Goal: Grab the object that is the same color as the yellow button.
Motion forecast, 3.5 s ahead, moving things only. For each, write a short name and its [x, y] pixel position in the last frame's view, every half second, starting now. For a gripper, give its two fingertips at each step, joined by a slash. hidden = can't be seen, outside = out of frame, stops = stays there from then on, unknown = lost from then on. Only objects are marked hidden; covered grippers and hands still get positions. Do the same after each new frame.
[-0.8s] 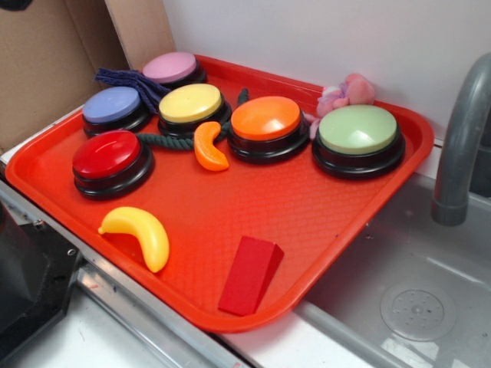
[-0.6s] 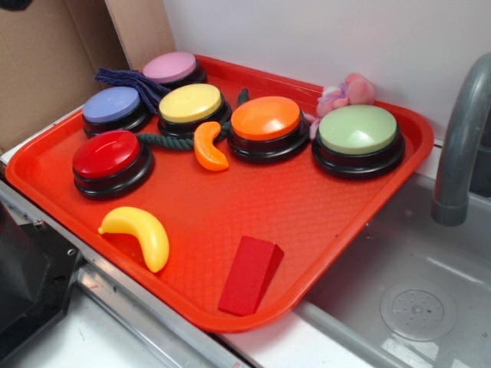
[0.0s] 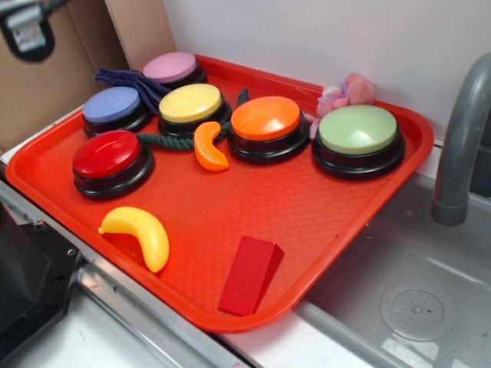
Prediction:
yellow toy banana: [143, 232] [143, 232] [143, 232] [148, 227] [156, 220] [156, 202] [133, 143] [115, 96]
robot's right gripper: [39, 27]/[53, 49] [103, 98]/[81, 128] [158, 174]/[119, 212] [185, 194]/[145, 233] [192, 204]/[157, 238] [184, 207]/[161, 230] [164, 159]/[155, 184] [113, 79]/[129, 102]

